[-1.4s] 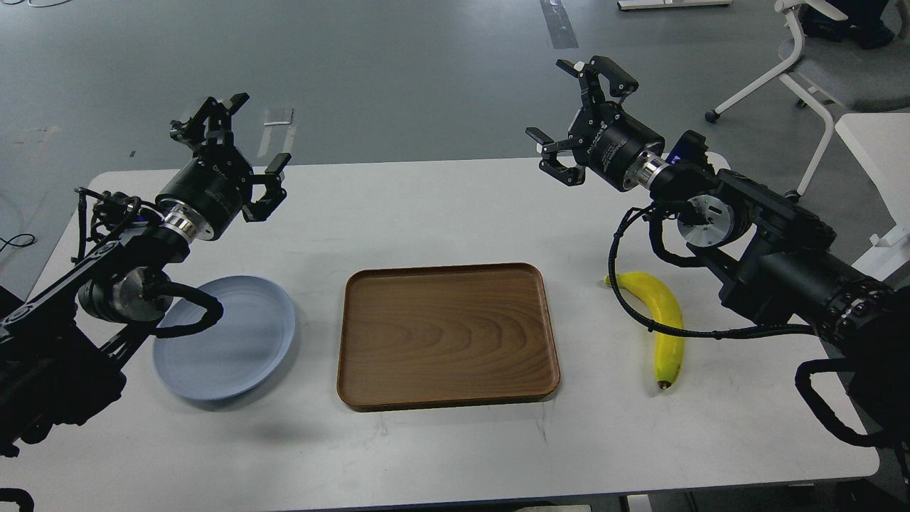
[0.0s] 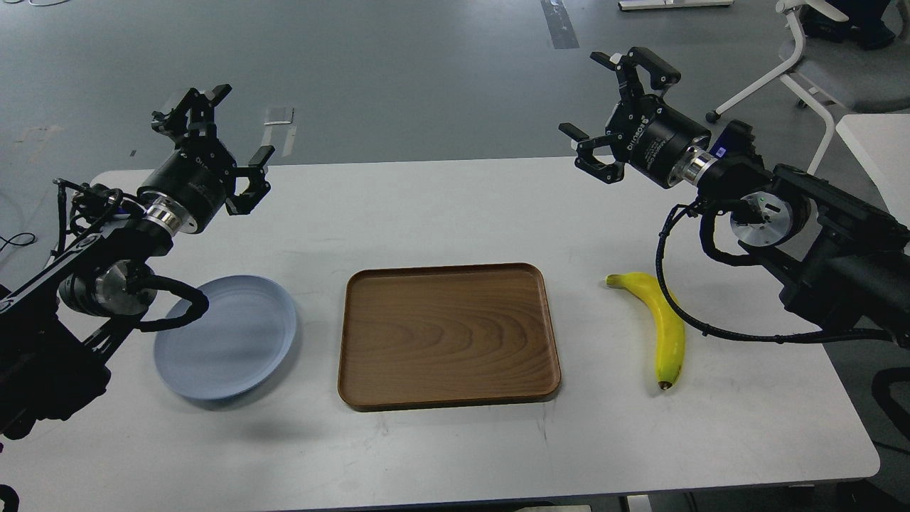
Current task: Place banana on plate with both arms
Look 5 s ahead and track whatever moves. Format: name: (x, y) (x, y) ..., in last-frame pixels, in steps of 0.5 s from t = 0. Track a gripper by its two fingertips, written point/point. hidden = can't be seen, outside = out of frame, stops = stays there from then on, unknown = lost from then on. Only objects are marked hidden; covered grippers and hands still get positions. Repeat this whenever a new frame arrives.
light blue plate: (226, 337) (226, 337) (226, 337) (226, 337) (226, 337) (226, 337) (226, 337) (239, 335) (320, 307) (412, 304) (448, 320)
robot's left gripper: (222, 90)/(264, 146) (220, 88)/(261, 144) (228, 77)/(250, 130) (230, 216)/(186, 214) (183, 308)/(134, 302) (180, 333)/(131, 330) (164, 338)/(164, 338) (175, 339)/(175, 339) (228, 249)/(228, 249) (378, 266)/(378, 266) (422, 284)/(422, 284)
robot's right gripper: (598, 59)/(566, 124) (601, 59)/(569, 125) (602, 62)/(569, 127) (605, 77)/(572, 140) (605, 87)/(573, 149) (611, 90)/(579, 152) (611, 100)/(579, 161) (613, 102)/(581, 163) (643, 92)/(609, 154) (664, 87)/(629, 149) (681, 88)/(643, 150)

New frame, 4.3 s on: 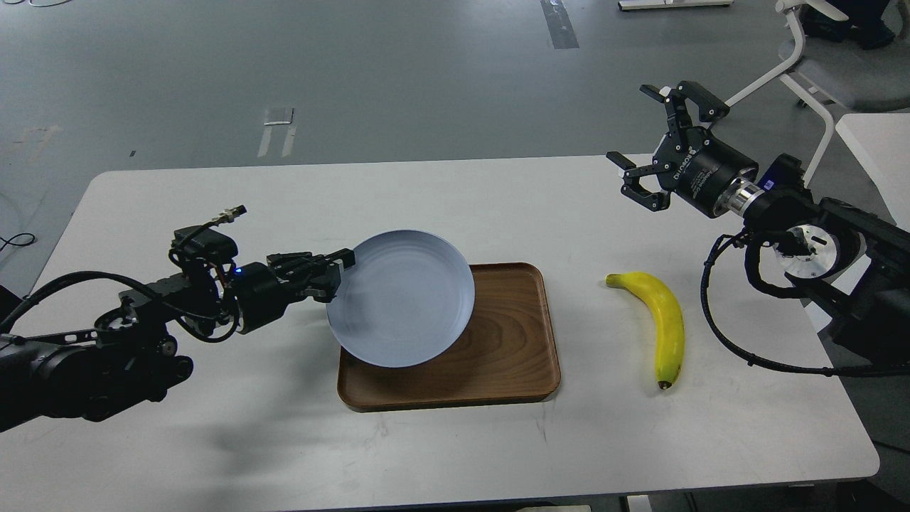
light blue plate: (401, 299) (437, 315) (464, 326) stops
yellow banana: (658, 320) (658, 320) (658, 320) (658, 320) (658, 320) (658, 320) (635, 312) (575, 292) (514, 272) (478, 291) (463, 302)
robot's left gripper: (353, 260)/(353, 260) (419, 277)/(419, 277) (434, 289)/(398, 273) (364, 67)/(347, 109) (227, 32)/(244, 95) (229, 50)/(247, 111) (228, 56)/(246, 117) (233, 73)/(249, 131) (235, 80)/(250, 138) (226, 83)/(241, 140) (221, 81)/(237, 139)
robot's right gripper: (650, 90)/(616, 151) (678, 90)/(642, 151) (679, 88)/(642, 150) (652, 138)/(663, 187) (680, 318)/(722, 305) (665, 329)/(704, 318) (643, 322)/(682, 310) (643, 314)/(643, 314) (531, 243)/(531, 243) (482, 281)/(482, 280) (457, 291)/(490, 262)

